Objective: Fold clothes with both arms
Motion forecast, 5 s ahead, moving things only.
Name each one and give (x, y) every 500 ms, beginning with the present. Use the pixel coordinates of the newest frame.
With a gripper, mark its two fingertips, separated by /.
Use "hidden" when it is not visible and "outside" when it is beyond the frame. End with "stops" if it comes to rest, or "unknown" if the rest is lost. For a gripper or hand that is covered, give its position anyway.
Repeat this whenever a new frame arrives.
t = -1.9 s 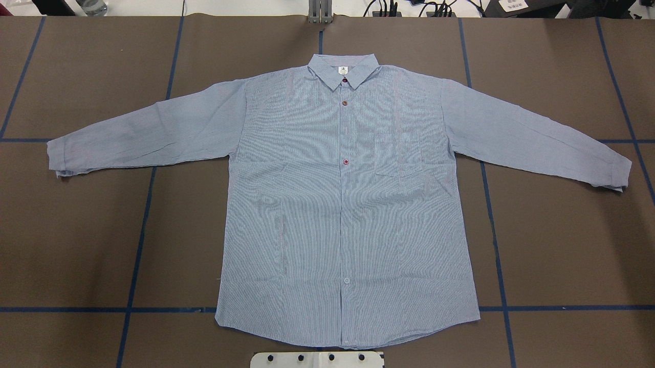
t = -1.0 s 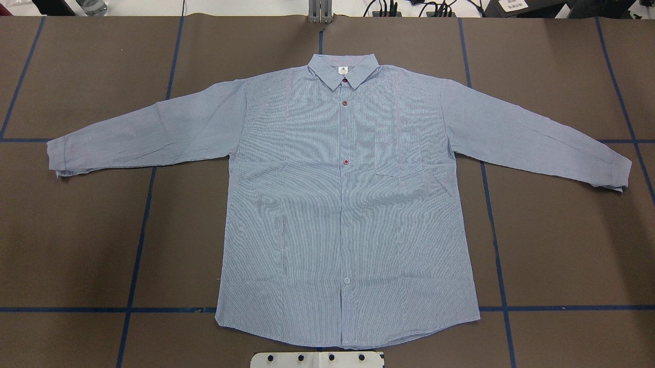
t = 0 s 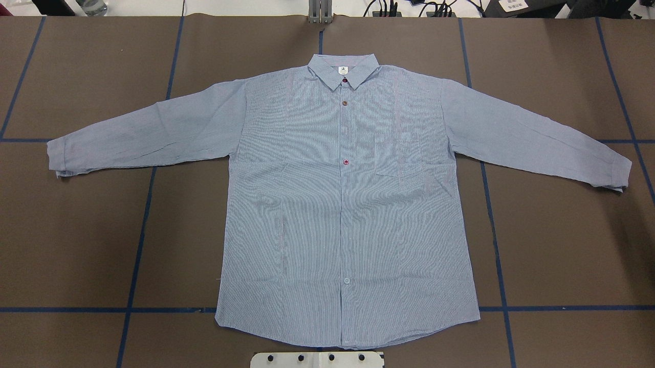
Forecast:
robot's right gripper: outside (631, 157)/outside (616, 169)/(647, 167) (616, 179)/(644, 178) (616, 180)/(640, 180) (613, 183)/(634, 182) (610, 186)/(628, 185) (614, 186)/(623, 186) (619, 186)/(621, 186) (610, 163)/(612, 163) (556, 101)/(558, 101)

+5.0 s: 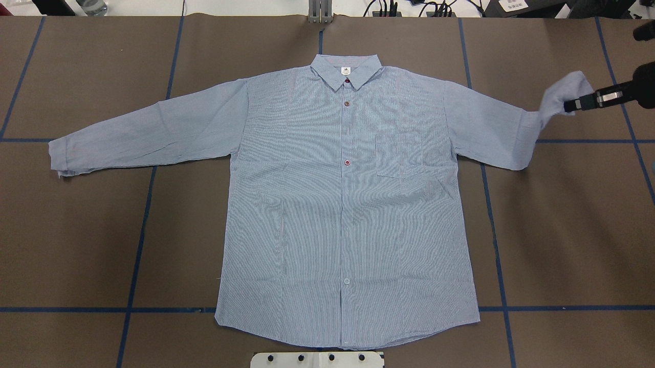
light blue striped shirt: (338, 190) (329, 192) (326, 194) stops
robot's left gripper: outside outside outside outside outside outside outside outside (6, 150)/(41, 141) (39, 170)/(69, 160) (45, 170)/(68, 163)
robot's right gripper: (562, 106)/(564, 105) (440, 73)/(442, 72) (355, 81)/(357, 80) (333, 99)/(334, 98) (314, 117)/(320, 114) (280, 126)/(307, 114) (283, 123)/(318, 110) (349, 114)/(390, 104) (413, 111)/(458, 106) (429, 116)/(475, 111) (430, 116)/(476, 112)

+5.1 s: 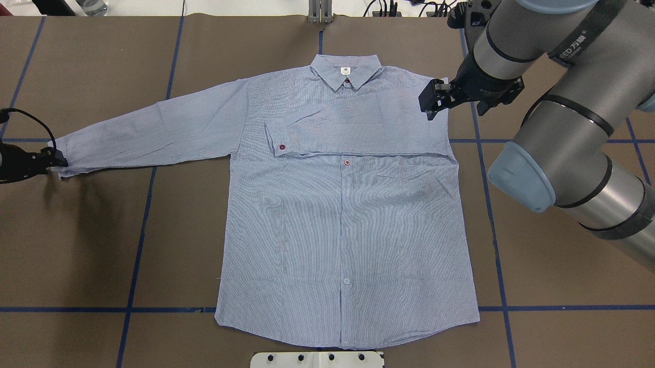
light blue striped shirt: (321, 196) (320, 196) (320, 196) (321, 196) (329, 198) (336, 200) (341, 203) (344, 205) stops
robot's left gripper: (47, 170)/(66, 163) (53, 167)/(63, 164) (64, 161)/(65, 161) (65, 129)/(66, 129) (126, 81)/(126, 81) (218, 69)/(218, 69) (279, 59)/(280, 58) (296, 63)/(297, 62) (309, 69)/(310, 68) (332, 67)/(333, 66) (353, 76)/(354, 75)
robot's right gripper: (430, 117)/(476, 112) (431, 117)/(477, 113) (437, 120)/(483, 115) (465, 134)/(511, 130) (511, 145)/(557, 137) (545, 144)/(590, 136) stops

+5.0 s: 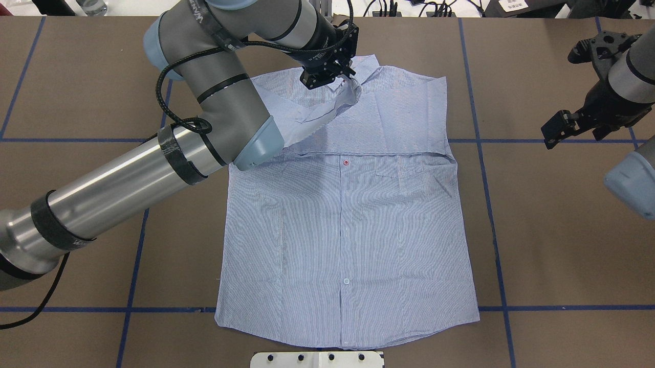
robot's left gripper: (353, 76)/(353, 75) (360, 75)/(360, 75) (365, 85)/(365, 84) (373, 101)/(374, 100) (388, 130)/(388, 130) (406, 156)/(416, 154) (396, 167)/(436, 166) (356, 116)/(395, 110) (286, 59)/(321, 48) (244, 50)/(277, 40) (237, 66)/(267, 58)
robot's right gripper: (549, 145)/(594, 137) (548, 145)/(594, 137) (548, 145)/(593, 137) (548, 145)/(593, 137) (548, 145)/(593, 137) (547, 144)/(592, 136) (545, 140)/(590, 132) (535, 133)/(578, 124) (530, 132)/(573, 123) stops

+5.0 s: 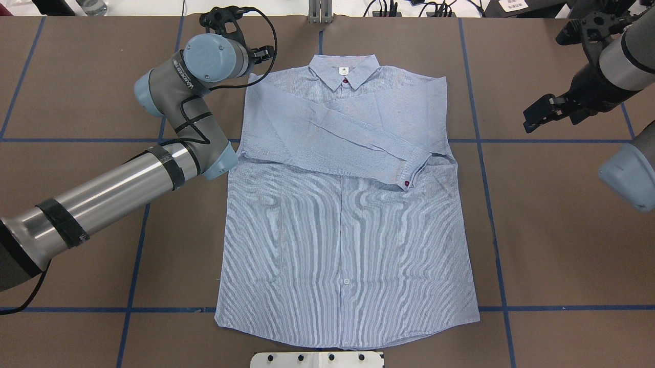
robot's left gripper: (236, 64)/(267, 56) (246, 82)/(274, 76) (243, 75)/(261, 71) (247, 75)/(247, 75) (238, 70)/(239, 70) (231, 68)/(232, 68) (226, 60)/(239, 57) (208, 68)/(238, 60) (192, 85)/(230, 76) (190, 105)/(227, 97) (193, 110)/(230, 102)
robot's right gripper: (527, 128)/(570, 120) (527, 128)/(570, 120) (528, 128)/(571, 120) (528, 127)/(571, 119) (529, 126)/(572, 119) (530, 126)/(573, 118) (529, 128)/(571, 121) (534, 141)/(576, 137) (526, 183)/(564, 181) (487, 237)/(524, 232) (468, 281)/(504, 271)

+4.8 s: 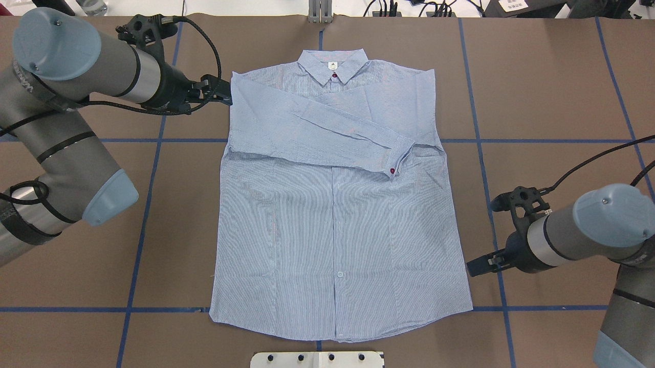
robot's left gripper: (192, 109)/(230, 101) (193, 111)/(230, 103) (191, 113)/(229, 105) (191, 114)/(228, 106) (190, 114)/(227, 106) (190, 114)/(227, 106) (189, 115)/(227, 107) (178, 125)/(215, 117) (175, 202)/(212, 193) (202, 281)/(239, 269) (204, 308)/(238, 296)
robot's right gripper: (472, 268)/(508, 258) (460, 298)/(496, 288) (449, 313)/(483, 305) (454, 314)/(483, 308) (459, 313)/(478, 309) (461, 313)/(475, 310) (466, 311)/(467, 311) (463, 309)/(463, 308) (455, 301)/(455, 301) (445, 292)/(445, 292) (442, 288)/(443, 288)

